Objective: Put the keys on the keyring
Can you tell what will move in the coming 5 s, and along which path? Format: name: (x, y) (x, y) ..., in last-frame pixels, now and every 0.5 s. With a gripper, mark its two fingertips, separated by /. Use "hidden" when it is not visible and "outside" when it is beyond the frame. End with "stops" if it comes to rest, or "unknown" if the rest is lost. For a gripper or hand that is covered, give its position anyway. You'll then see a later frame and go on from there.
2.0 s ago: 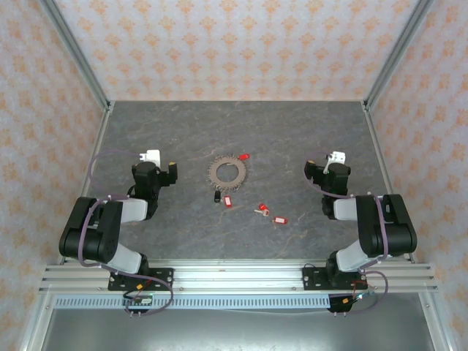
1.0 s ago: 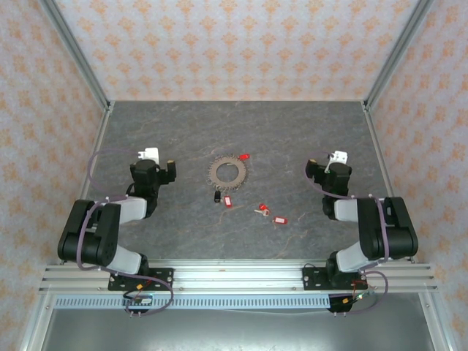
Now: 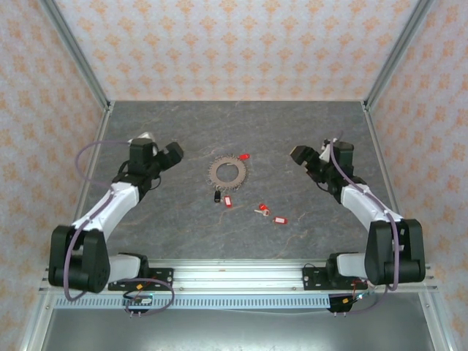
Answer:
metal keyring disc with tags: (227, 173) (227, 173) (227, 173) (227, 173) (229, 173) (236, 171) (242, 166) (243, 156) (241, 155) stops
robot's left gripper: (157, 160)/(177, 149) (205, 155)/(222, 151) (210, 169)/(223, 166) (210, 171)/(219, 170) (212, 173)/(218, 173) (215, 172)/(221, 172) (199, 165)/(219, 159) (206, 157)/(221, 149) (207, 151)/(222, 144) (228, 157)/(234, 154) (223, 152)/(227, 151)
robot's right gripper: (293, 153)/(304, 164) (274, 158)/(283, 166) (253, 164)/(262, 171) (245, 158)/(252, 162) (241, 165)/(248, 168) (243, 170)/(245, 171) (258, 160)/(258, 161) (260, 150)/(260, 150) (257, 149)/(257, 149) stops

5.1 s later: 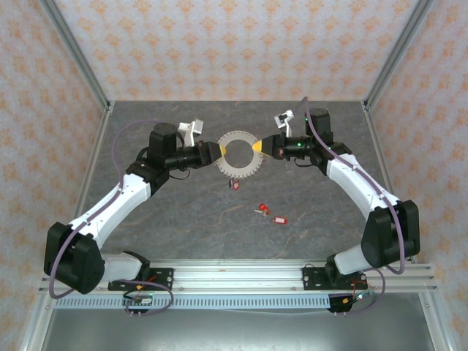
metal keyring disc with tags: (239, 155) (238, 150) (236, 146) (242, 140) (246, 144) (247, 146) (247, 147) (246, 146) stops
robot's left gripper: (223, 152)/(225, 151) (223, 150)/(224, 150) (220, 143)/(220, 143) (225, 137)/(225, 138) (229, 139)/(229, 139) (230, 142)/(231, 142) (230, 142)/(231, 143) (230, 141)/(230, 142) stops
robot's right gripper: (255, 148)/(255, 148) (259, 145)/(263, 147) (272, 164)/(279, 158) (254, 186)/(257, 182) (254, 179)/(257, 176) (251, 179)/(254, 176) (249, 180)/(252, 176) (248, 181)/(251, 177) (247, 179)/(252, 173) stops

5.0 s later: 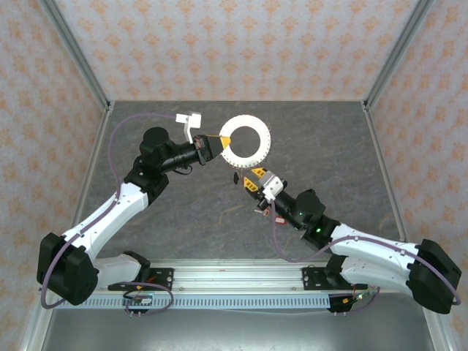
robot's right gripper: (246, 177)/(252, 171) (249, 176)/(255, 170) (247, 178)/(253, 172) (247, 171)/(254, 165) (247, 168)/(253, 163) (249, 167)/(253, 163) (248, 169)/(254, 164) (249, 169)/(253, 166) (250, 167)/(253, 164) (250, 166)/(252, 164) (252, 164)/(252, 164)

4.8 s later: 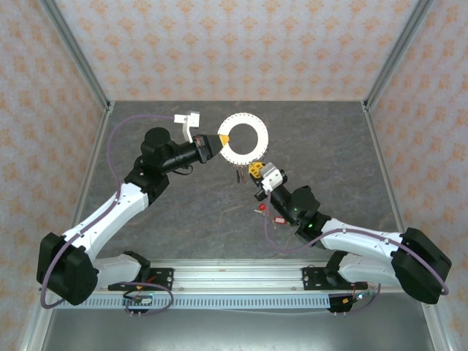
metal keyring disc with tags: (243, 140) (236, 154) (229, 168) (224, 193) (229, 201) (227, 205) (229, 208) (235, 210) (234, 209) (236, 210) (237, 211)
robot's left gripper: (227, 137)/(227, 138) (224, 141)/(224, 141) (214, 171)/(217, 168) (198, 195)/(206, 189) (178, 193)/(193, 186) (177, 184)/(193, 180) (194, 171)/(204, 175) (223, 192)/(227, 199) (230, 202)/(232, 208) stops
robot's right gripper: (252, 163)/(252, 163) (253, 165)/(253, 165) (242, 180)/(242, 180) (235, 186)/(235, 186) (224, 196)/(224, 196) (228, 207)/(228, 207) (236, 194)/(236, 194) (238, 199)/(238, 199) (238, 201)/(238, 201) stops

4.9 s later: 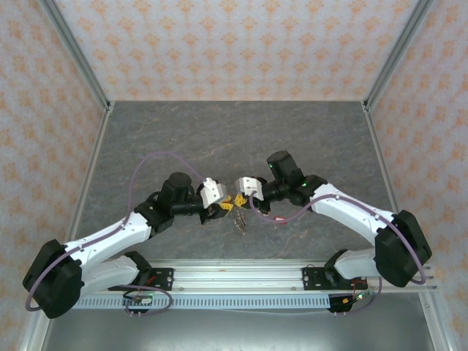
metal keyring disc with tags: (237, 211) (237, 211) (236, 210) (234, 210) (232, 209) (230, 208) stops
robot's left gripper: (231, 199)/(233, 206) (235, 203)/(235, 203) (235, 202)/(235, 202) (232, 201)/(232, 201) (229, 198)/(229, 198) stops
robot's right gripper: (236, 202)/(236, 202) (237, 201)/(237, 201) (246, 203)/(247, 198) (267, 173)/(271, 172) (277, 187)/(281, 188) (270, 203)/(275, 203) (269, 212)/(275, 211) stops

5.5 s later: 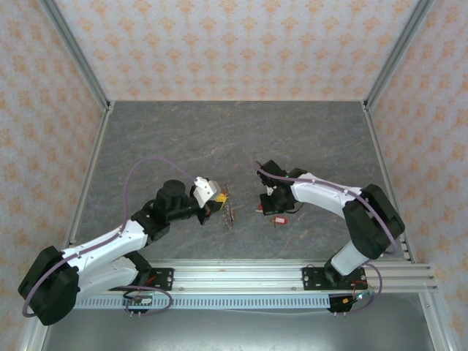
key with red tag: (263, 210) (258, 203) (254, 195) (244, 203) (241, 203) (238, 203) (236, 200) stops
robot's left gripper: (226, 198)/(226, 198) (226, 198)/(226, 198) (228, 199)/(228, 199) (229, 201)/(229, 201) (232, 202)/(232, 202) (233, 202)/(233, 202) (233, 202)/(233, 202) (234, 202)/(234, 202) (235, 203)/(235, 203) stops
robot's right gripper: (270, 210)/(271, 210) (259, 198)/(259, 198) (256, 190)/(256, 190) (245, 197)/(245, 197) (240, 202)/(240, 202) (238, 199)/(238, 199) (238, 197)/(238, 197) (242, 196)/(242, 196) (244, 199)/(244, 198) (247, 199)/(248, 196) (245, 204)/(246, 201)

